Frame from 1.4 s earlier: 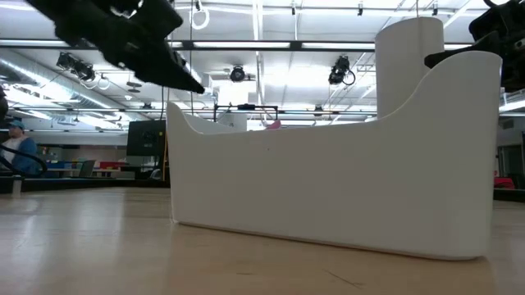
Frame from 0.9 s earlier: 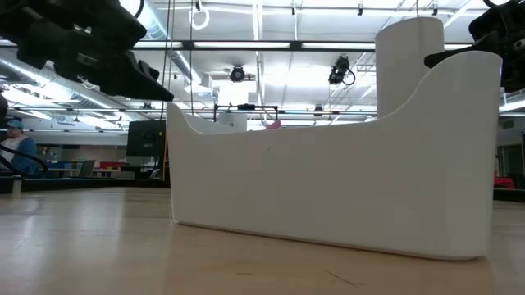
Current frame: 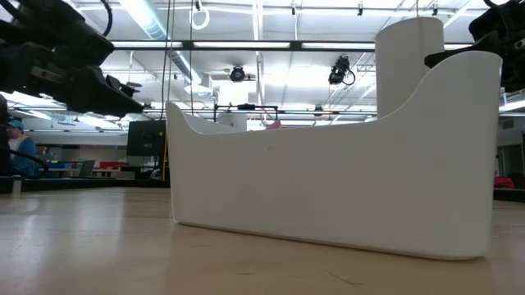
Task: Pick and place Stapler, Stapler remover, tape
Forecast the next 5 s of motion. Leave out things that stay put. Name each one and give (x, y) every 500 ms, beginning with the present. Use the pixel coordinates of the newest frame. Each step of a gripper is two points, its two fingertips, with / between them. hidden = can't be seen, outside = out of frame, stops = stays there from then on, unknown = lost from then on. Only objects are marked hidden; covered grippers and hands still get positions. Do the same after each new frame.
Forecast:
robot's left gripper: (139, 108)/(139, 108) (122, 112)/(122, 112) (123, 79)/(123, 79) (121, 61)/(121, 61) (121, 61)/(121, 61) (122, 57)/(122, 57) stops

